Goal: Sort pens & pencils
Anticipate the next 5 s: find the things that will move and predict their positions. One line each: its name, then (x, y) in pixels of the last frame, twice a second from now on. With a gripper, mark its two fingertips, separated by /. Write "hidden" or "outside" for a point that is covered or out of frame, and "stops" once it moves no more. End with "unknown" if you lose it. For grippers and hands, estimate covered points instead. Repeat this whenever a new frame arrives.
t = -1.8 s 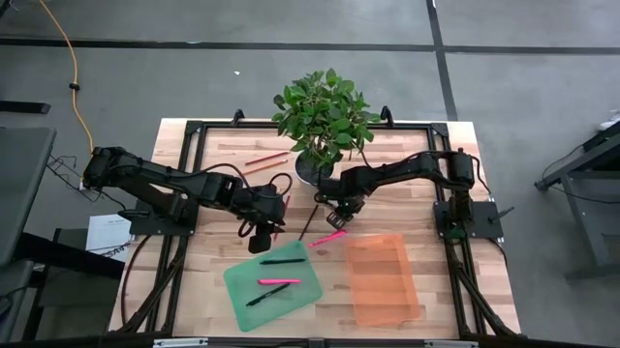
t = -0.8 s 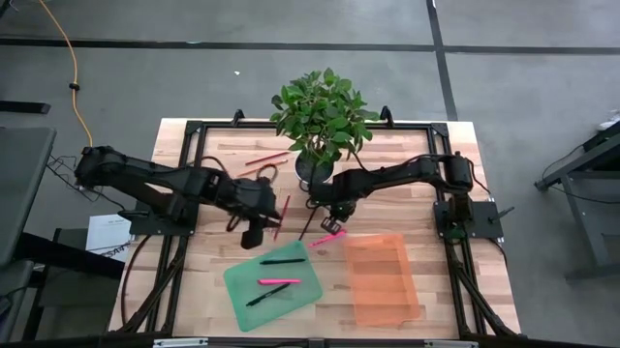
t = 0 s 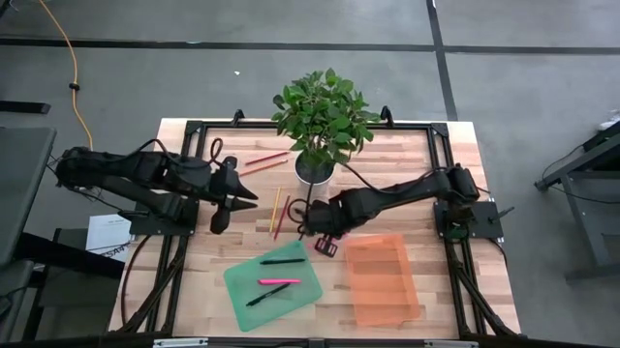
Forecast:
black pen: hidden (309, 217) (303, 203) (302, 180) (301, 176) (295, 184) (292, 190) (290, 186) stops
robot's left gripper: (258, 199)/(257, 205) (257, 199)/(257, 205) (257, 194)/(256, 201) (261, 186)/(260, 193) (289, 190)/(288, 198) (291, 183)/(289, 191) (295, 185)/(294, 192) stops
robot's right gripper: (330, 227)/(330, 226) (329, 226)/(329, 226) (324, 217)/(324, 217) (316, 190)/(316, 189) (311, 194)/(312, 194) (308, 201)/(308, 200) (303, 205)/(304, 204) (303, 200)/(303, 200) stops

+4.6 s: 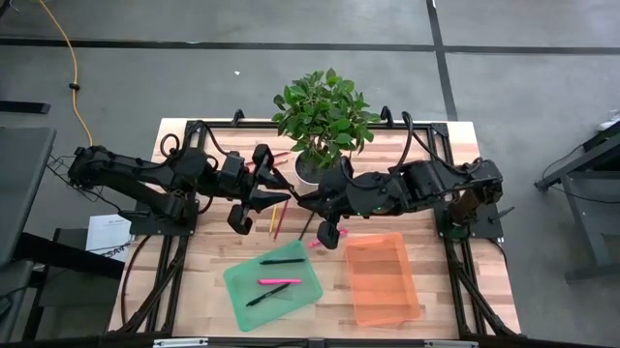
black pen: (287, 185) (285, 186) (286, 187) (290, 189) (281, 214) (277, 238) (273, 262) (270, 277) (271, 279) (284, 308) (285, 310)
robot's left gripper: (295, 188)/(292, 195) (295, 190)/(293, 194) (294, 191)/(294, 193) (297, 194)/(297, 196) (284, 219)/(283, 220) (276, 257)/(276, 258) (271, 274)/(270, 275) (269, 283)/(269, 284) (266, 282)/(266, 284) (269, 277)/(268, 284) (290, 254)/(290, 262)
robot's right gripper: (300, 201)/(300, 200) (299, 200)/(299, 200) (298, 200)/(299, 197) (300, 202)/(304, 190) (336, 176)/(342, 165) (342, 176)/(348, 165) (347, 187)/(352, 175) (352, 194)/(357, 182) (353, 196)/(357, 183) (353, 198)/(357, 186) (335, 224)/(338, 212)

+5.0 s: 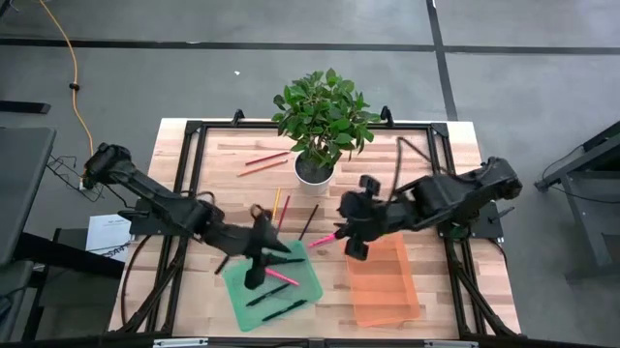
robot's left gripper: (290, 254)/(290, 262) (278, 228)/(277, 236) (266, 216)/(265, 224) stops
robot's right gripper: (335, 224)/(338, 212) (334, 223)/(337, 213) (333, 220)/(336, 212) (329, 231)/(332, 223) (329, 233)/(331, 227) (330, 239)/(331, 233) (331, 241)/(332, 234) (333, 234)/(334, 228) stops

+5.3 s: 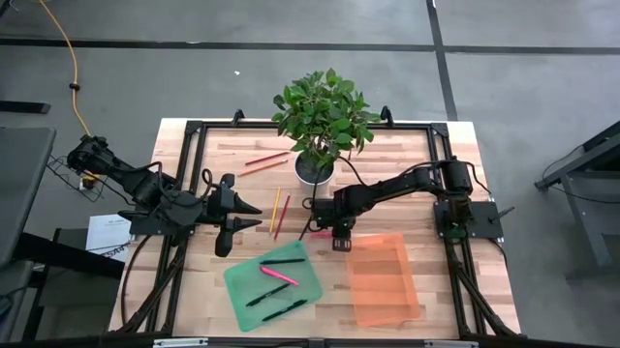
pink pen: (329, 233) (324, 228) (319, 224) (312, 221) (304, 205) (302, 203) (300, 206) (299, 208) (297, 208) stops
robot's left gripper: (262, 213)/(262, 221) (262, 213)/(262, 221) (260, 214)/(260, 222) (251, 206)/(251, 214) (256, 204)/(256, 212) (283, 208)/(283, 217) (296, 206)/(295, 215) (302, 209)/(302, 217) stops
robot's right gripper: (338, 235)/(338, 230) (331, 230)/(331, 229) (318, 220)/(319, 219) (321, 225)/(321, 223) (319, 214)/(320, 212) (314, 218)/(315, 216) (312, 219)/(312, 216) (311, 220)/(311, 218) stops

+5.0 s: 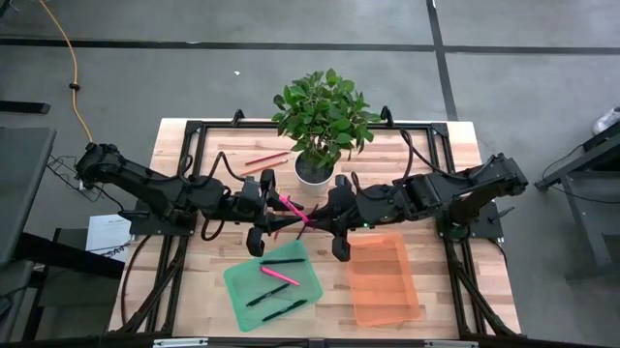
pink pen: (294, 209) (294, 208) (294, 208) (290, 217) (280, 242) (274, 265) (270, 271) (266, 277) (276, 298) (283, 305) (283, 305)
robot's left gripper: (304, 210)/(303, 218) (304, 213)/(304, 215) (304, 213)/(304, 215) (302, 217)/(302, 219) (284, 243)/(283, 245) (279, 270)/(279, 272) (275, 279)/(275, 281) (268, 277)/(268, 281) (271, 272)/(271, 280) (276, 229)/(277, 236) (255, 194)/(257, 201)
robot's right gripper: (307, 222)/(307, 220) (306, 222)/(306, 219) (305, 222)/(306, 215) (310, 222)/(311, 209) (342, 187)/(345, 175) (348, 190)/(351, 178) (356, 202)/(359, 189) (357, 203)/(359, 191) (357, 203)/(359, 190) (358, 203)/(360, 190) (383, 169)/(388, 158)

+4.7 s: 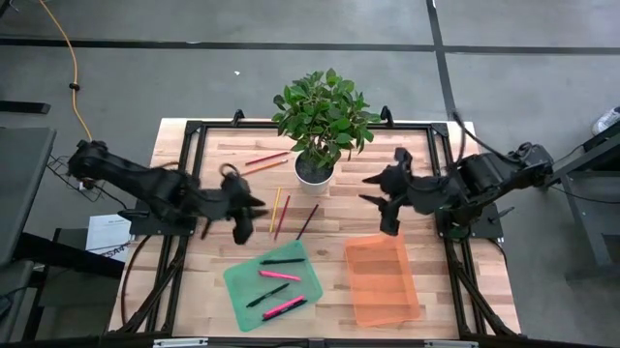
robot's left gripper: (266, 206)/(268, 213) (250, 194)/(252, 200) (225, 176)/(227, 183) (225, 189)/(226, 195) (240, 185)/(241, 191) (248, 175)/(249, 180) (251, 173)/(251, 178) (248, 171)/(249, 176) (244, 166)/(246, 171) (244, 167)/(245, 171) (250, 166)/(251, 168)
robot's right gripper: (360, 194)/(363, 182) (387, 170)/(390, 161) (352, 182)/(355, 176) (327, 176)/(331, 171) (329, 181)/(333, 176) (332, 190)/(336, 184) (334, 192)/(339, 186) (335, 192)/(339, 186) (335, 194)/(339, 188) stops

